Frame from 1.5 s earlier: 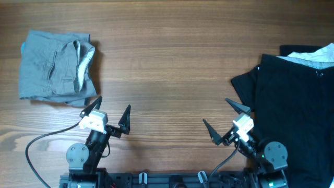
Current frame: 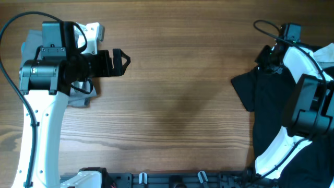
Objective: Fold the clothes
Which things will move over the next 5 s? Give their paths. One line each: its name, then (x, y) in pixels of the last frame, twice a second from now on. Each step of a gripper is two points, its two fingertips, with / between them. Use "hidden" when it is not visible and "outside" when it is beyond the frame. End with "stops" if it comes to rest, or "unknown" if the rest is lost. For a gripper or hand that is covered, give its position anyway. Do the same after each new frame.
black shorts: (299, 123) (299, 122) (299, 122) (298, 122) (297, 117) (295, 107) (248, 98) (214, 97) (214, 97) (210, 96) (207, 95)
robot's left gripper: (104, 60)/(129, 60) (104, 60)/(130, 60) (104, 60)/(130, 60) (104, 60)/(130, 60) (104, 60)/(130, 60) (99, 53)/(126, 53) (49, 47)/(85, 47) (116, 31)/(138, 36) (168, 44)/(178, 48) (168, 50)/(182, 56) (184, 56)/(190, 60)
robot's right gripper: (259, 60)/(268, 66) (268, 70)/(268, 70) (279, 47)/(282, 48) (259, 51)/(271, 56) (266, 60)/(267, 60) (294, 25)/(295, 25) (128, 80)/(142, 68) (210, 46)/(232, 50) (231, 59)/(253, 69) (229, 63)/(251, 73) (228, 68)/(250, 77)

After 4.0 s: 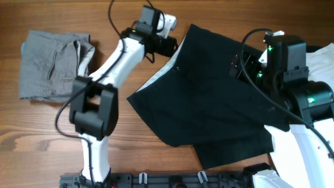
black shorts: (214, 97) (210, 96) (207, 95) (193, 86) (165, 68) (165, 68) (166, 69) (171, 71) (177, 73) stops
robot's left gripper: (168, 44)/(178, 48) (168, 50)/(182, 56) (184, 56)/(190, 60) (132, 38)/(132, 38) (110, 26)/(133, 27) (99, 51)/(127, 52) (102, 61)/(128, 61) (101, 60)/(128, 61) (98, 65)/(126, 65) (99, 65)/(126, 65) (102, 73)/(128, 72)
robot's right gripper: (231, 59)/(253, 69) (229, 63)/(251, 73) (228, 68)/(250, 77) (228, 70)/(251, 80) (230, 67)/(255, 79) (222, 76)/(244, 83) (207, 105)/(227, 113) (244, 88)/(260, 94) (211, 109)/(230, 114) (204, 137)/(220, 144) (224, 145)/(224, 145)

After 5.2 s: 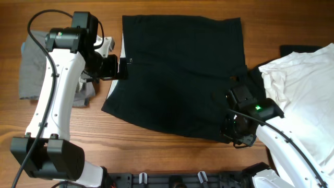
black shorts: (180, 76) (180, 76) (180, 76) (177, 82) (169, 84) (160, 84) (158, 84) (158, 84) (164, 82) (168, 81) (167, 82)
robot's left gripper: (101, 78)/(128, 76) (99, 110)/(112, 103) (108, 110)/(108, 110) (82, 97)/(82, 97) (75, 100)/(75, 100) (75, 72)/(78, 69) (86, 86)/(99, 77) (97, 89)/(112, 82) (97, 88)/(112, 81) (99, 86)/(109, 81) (114, 74)/(117, 73)
robot's right gripper: (229, 137)/(229, 138) (229, 136)/(229, 136) (230, 134)/(231, 134) (245, 106)/(245, 106) (243, 68)/(244, 68) (215, 41)/(228, 47) (216, 62)/(235, 65) (199, 46)/(213, 46) (204, 43)/(204, 43) (211, 52)/(222, 55) (219, 102)/(219, 102)

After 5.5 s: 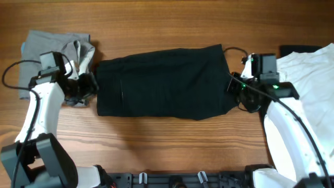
black shorts: (167, 84) (170, 84) (172, 84) (178, 85) (134, 84) (143, 83) (153, 82) (159, 81) (158, 79) (157, 75) (157, 73)
robot's left gripper: (85, 95)/(102, 85) (89, 101)/(105, 90) (102, 93)/(120, 87) (130, 97)/(131, 97) (95, 64)/(95, 64) (159, 62)/(161, 62) (158, 77)/(182, 79) (133, 70)/(133, 70) (139, 86)/(139, 86) (142, 55)/(143, 55) (125, 74)/(142, 70)
robot's right gripper: (226, 84)/(227, 84) (221, 103)/(221, 103) (230, 98)/(230, 98) (230, 98)/(230, 98) (243, 89)/(245, 90) (243, 90)/(245, 91) (230, 83)/(237, 86) (174, 81)/(174, 82) (174, 93)/(174, 93) (185, 74)/(189, 74) (180, 76)/(182, 77)

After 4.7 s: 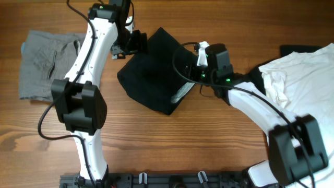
black shorts: (157, 73) (157, 73) (157, 73) (159, 75) (161, 77) (138, 60) (80, 22) (60, 30) (60, 39) (61, 49) (59, 49)
robot's left gripper: (128, 57)/(148, 52) (123, 78)/(142, 74) (119, 99)/(141, 88) (139, 99)/(153, 84) (157, 81)/(159, 79) (136, 67)/(137, 67) outside outside (64, 12)/(64, 11) (53, 67)/(56, 62) (23, 58)/(23, 58)
robot's right gripper: (181, 68)/(184, 68) (179, 77)/(181, 78) (177, 79)/(181, 80) (177, 79)/(181, 81) (176, 81)/(180, 82) (184, 80)/(189, 80) (189, 90)/(193, 90) (190, 95)/(195, 95) (191, 97)/(196, 97) (193, 96)/(197, 96) (192, 95)/(198, 96)

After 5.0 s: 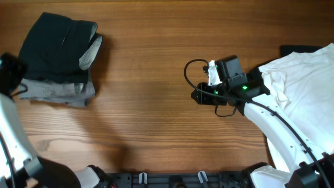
robot's left gripper: (23, 58)/(23, 58) (57, 79)/(61, 74) (81, 57)/(101, 57) (105, 64)/(133, 76) (105, 64)/(133, 76) (104, 64)/(133, 76) (104, 64)/(133, 76) (104, 64)/(133, 76) (104, 64)/(133, 76) (103, 61)/(132, 74) (98, 74)/(129, 85)
robot's right gripper: (192, 95)/(198, 96) (192, 93)/(197, 94) (195, 75)/(214, 70) (196, 73)/(219, 69) (197, 77)/(218, 82) (187, 72)/(210, 52) (203, 114)/(227, 93) (201, 118)/(224, 98) (200, 119)/(222, 100) stops

